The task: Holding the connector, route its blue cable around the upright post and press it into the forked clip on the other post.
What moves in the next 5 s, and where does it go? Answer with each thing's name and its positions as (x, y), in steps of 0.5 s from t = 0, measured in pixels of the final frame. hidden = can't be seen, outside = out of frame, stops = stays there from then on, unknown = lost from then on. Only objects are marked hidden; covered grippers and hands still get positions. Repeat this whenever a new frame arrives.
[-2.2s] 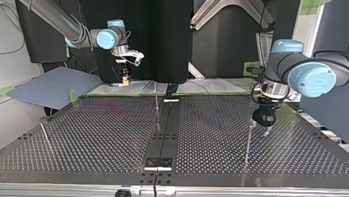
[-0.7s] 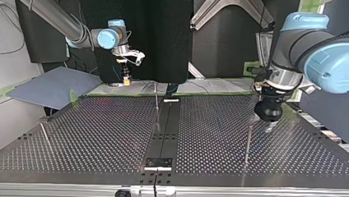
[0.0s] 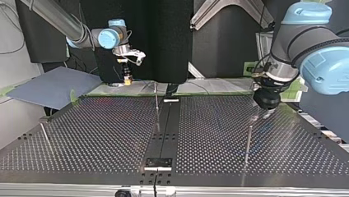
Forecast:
robot's left gripper: (263, 110) (262, 109) (248, 107) (227, 97) (220, 91) (213, 105) (220, 115) (226, 124) (219, 127) (225, 134) (230, 141)
robot's right gripper: (128, 81) (129, 81) (129, 81) (129, 81) (129, 81) (129, 79) (124, 70) (124, 69) (124, 69) (126, 68) (127, 68)

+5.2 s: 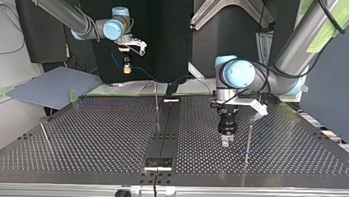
robot's left gripper: (229, 142) (234, 146) (229, 142) (226, 132) (223, 123) (221, 114) (218, 108) (216, 105) (212, 100) (210, 95) (208, 89)

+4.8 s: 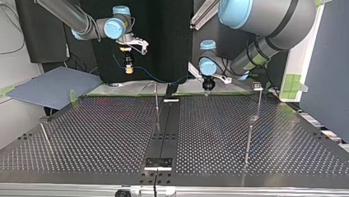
robot's left gripper: (209, 92) (207, 85) (202, 83) (199, 80) (193, 80) (186, 81) (179, 81) (172, 79) (163, 79) (160, 82) (166, 83)

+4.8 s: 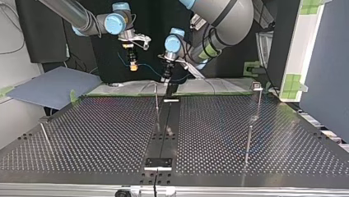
robot's right gripper: (134, 66) (136, 66) (136, 66) (130, 68) (127, 70) (127, 72) (126, 74) stops

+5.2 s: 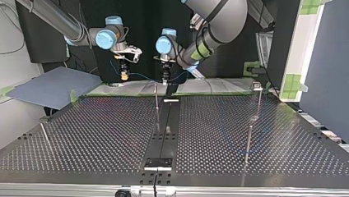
blue cable: (197, 78) (196, 82) (196, 83) (196, 84) (195, 87) (195, 89) stops
robot's left gripper: (164, 84) (164, 88) (165, 89) (165, 93) (165, 94) (164, 95) (165, 95) (166, 96) stops
robot's right gripper: (125, 75) (125, 76) (126, 77) (124, 83) (122, 86) (122, 87) (120, 88) (121, 91) (121, 94) stops

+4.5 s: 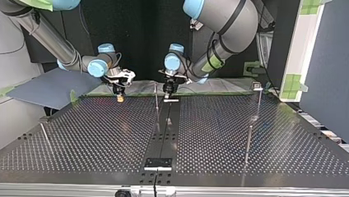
blue cable: (195, 91) (195, 91) (195, 91) (196, 85) (197, 82) stops
robot's left gripper: (167, 97) (168, 96) (167, 95) (168, 87) (168, 85) (163, 80) (161, 81) (160, 81) (161, 81) (162, 81) (168, 81)

